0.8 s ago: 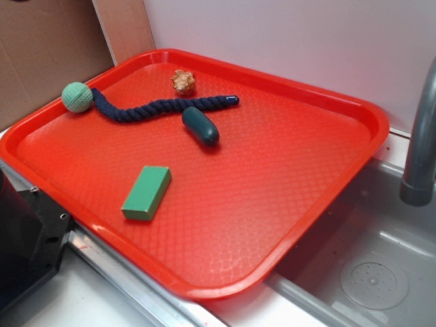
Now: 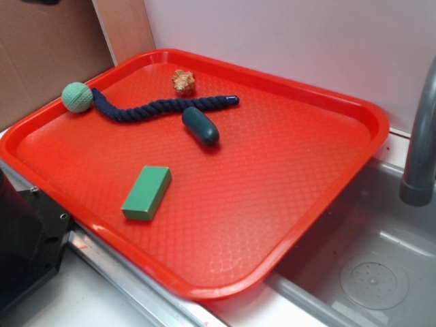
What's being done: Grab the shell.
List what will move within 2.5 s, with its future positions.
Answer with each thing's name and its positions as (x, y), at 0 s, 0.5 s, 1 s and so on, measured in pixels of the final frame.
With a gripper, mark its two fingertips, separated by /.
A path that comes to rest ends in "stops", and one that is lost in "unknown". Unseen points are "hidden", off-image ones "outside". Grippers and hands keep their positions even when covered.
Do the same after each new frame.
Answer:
robot's right gripper: outside/(51, 3) (51, 8)/(107, 9) (90, 38)/(144, 37) (132, 68)/(178, 67) (165, 86)/(207, 89) (182, 91)/(213, 93)

